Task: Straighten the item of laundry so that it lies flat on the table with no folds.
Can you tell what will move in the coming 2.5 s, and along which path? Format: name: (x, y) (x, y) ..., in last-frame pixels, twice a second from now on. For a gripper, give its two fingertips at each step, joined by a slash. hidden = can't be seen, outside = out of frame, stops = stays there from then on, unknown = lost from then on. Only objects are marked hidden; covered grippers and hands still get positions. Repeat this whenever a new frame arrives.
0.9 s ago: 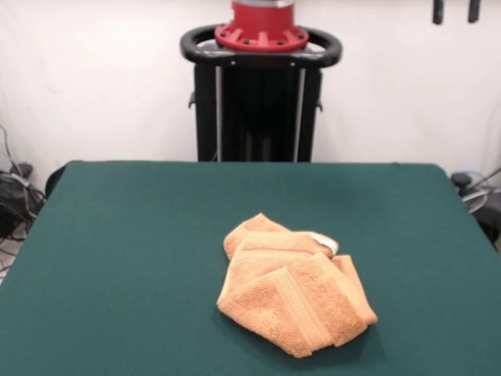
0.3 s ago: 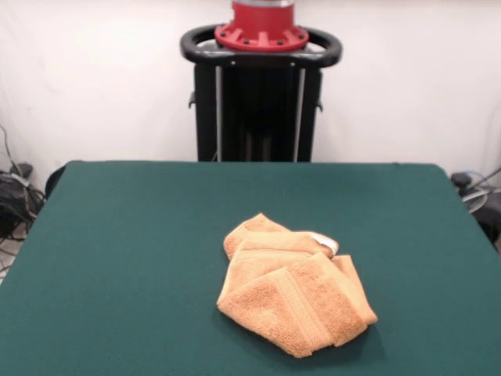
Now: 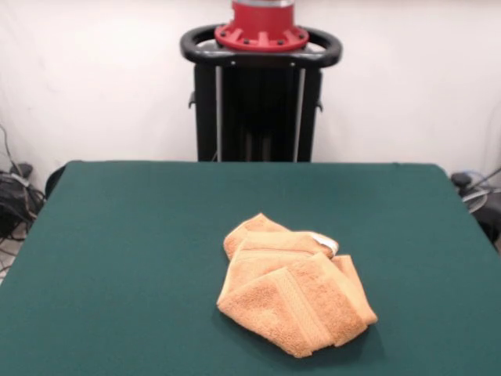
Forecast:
gripper: outside outside outside (429, 33)/(400, 33) (398, 74)/(373, 73) (383, 97)/(360, 96)

